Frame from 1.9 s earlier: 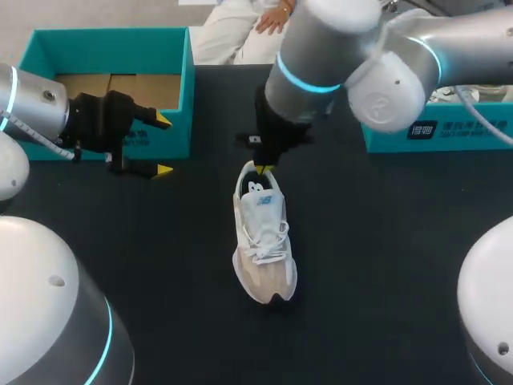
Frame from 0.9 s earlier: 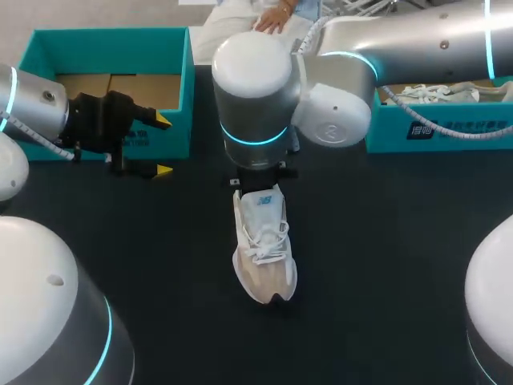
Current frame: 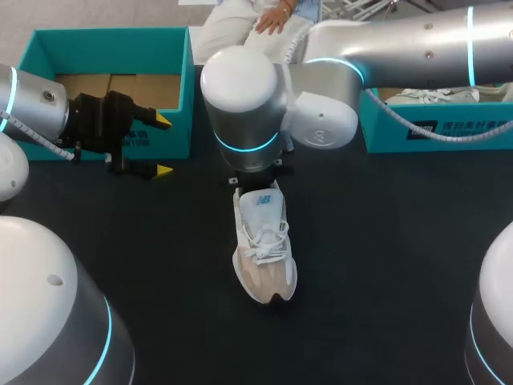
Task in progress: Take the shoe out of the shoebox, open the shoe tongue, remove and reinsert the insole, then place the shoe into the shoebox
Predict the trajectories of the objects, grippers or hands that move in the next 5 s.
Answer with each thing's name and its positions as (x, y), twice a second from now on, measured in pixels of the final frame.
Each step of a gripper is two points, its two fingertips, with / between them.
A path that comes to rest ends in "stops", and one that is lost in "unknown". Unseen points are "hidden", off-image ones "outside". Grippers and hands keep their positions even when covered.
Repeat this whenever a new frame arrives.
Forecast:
robot's right gripper: (260, 200)/(260, 200) (260, 206)/(260, 206) (266, 210)/(266, 210) (252, 219)/(270, 218) (240, 218)/(282, 215) (238, 200)/(280, 196) (235, 202)/(282, 198) (251, 223)/(274, 222) (255, 213)/(272, 212) stops

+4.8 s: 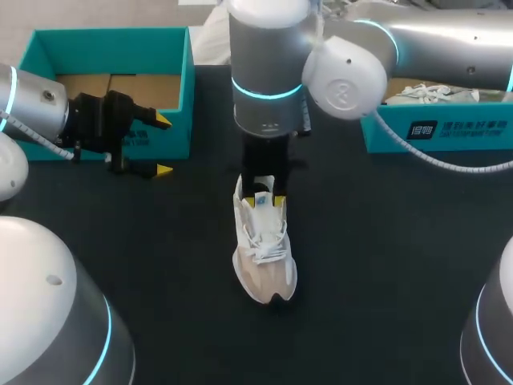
white and beige sneaker: (264, 234) (264, 234) (264, 234) (264, 234) (264, 234) (264, 234) (264, 234) (263, 234) (263, 222) (280, 178) (296, 140)
robot's right gripper: (254, 208)/(271, 207) (253, 202)/(273, 198) (239, 187)/(276, 164) (241, 167)/(268, 136) (249, 169)/(256, 134) (254, 172)/(251, 140) (257, 191)/(254, 158) (260, 187)/(260, 173) (257, 181)/(257, 175) (265, 124)/(265, 119) (279, 91)/(279, 86)

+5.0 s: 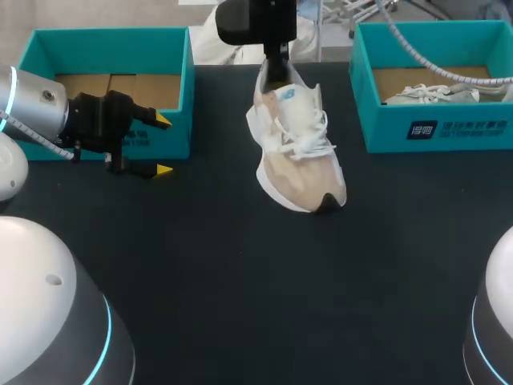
white and beige sneaker: (296, 140) (295, 139) (370, 106) (434, 87) (440, 87) (473, 63) (488, 39) (492, 20) (473, 20) (455, 20) (446, 17)
robot's right gripper: (279, 91)/(279, 86) (278, 90)/(278, 85) (337, 65)/(336, 60) (402, 49)/(401, 44) (412, 48)/(411, 43) (451, 24)/(450, 19) (477, 11)/(477, 7) (501, 2)/outside (502, 1)/outside (502, 2)/(508, 0) (504, 11)/(511, 9)

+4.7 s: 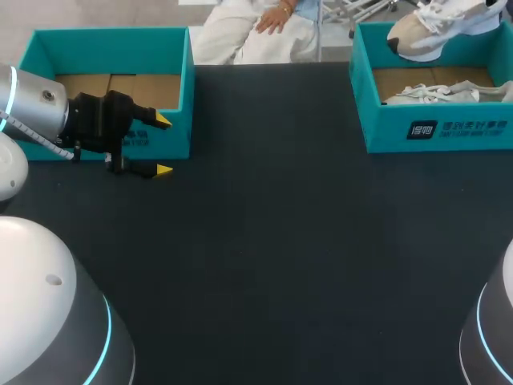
white and beige sneaker: (447, 20) (445, 14) (442, 11) (441, 21) (441, 31) (441, 42) (440, 54) (436, 65) (433, 69) stops
robot's right gripper: (502, 3)/(508, 1) (504, 9)/(510, 8) (506, 13)/(511, 13) (502, 23)/(508, 22) (500, 36)/(506, 36) (500, 43)/(506, 43) (497, 52)/(503, 51) (491, 67)/(497, 66) (484, 78)/(490, 78) (475, 69)/(503, 67) (474, 46)/(511, 44)

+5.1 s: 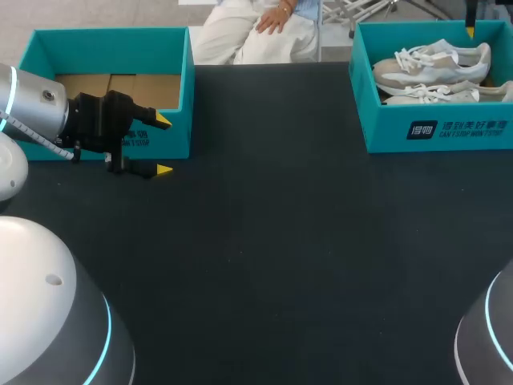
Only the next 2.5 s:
robot's left gripper: (168, 133)/(170, 172) (168, 133)/(170, 172) (164, 123)/(171, 160) (137, 111)/(162, 138) (131, 106)/(167, 119) (126, 112)/(169, 110)
robot's right gripper: (473, 41)/(511, 40) (473, 27)/outside (473, 32)/outside (463, 52)/(505, 51) (461, 73)/(506, 72) (459, 78)/(504, 77)

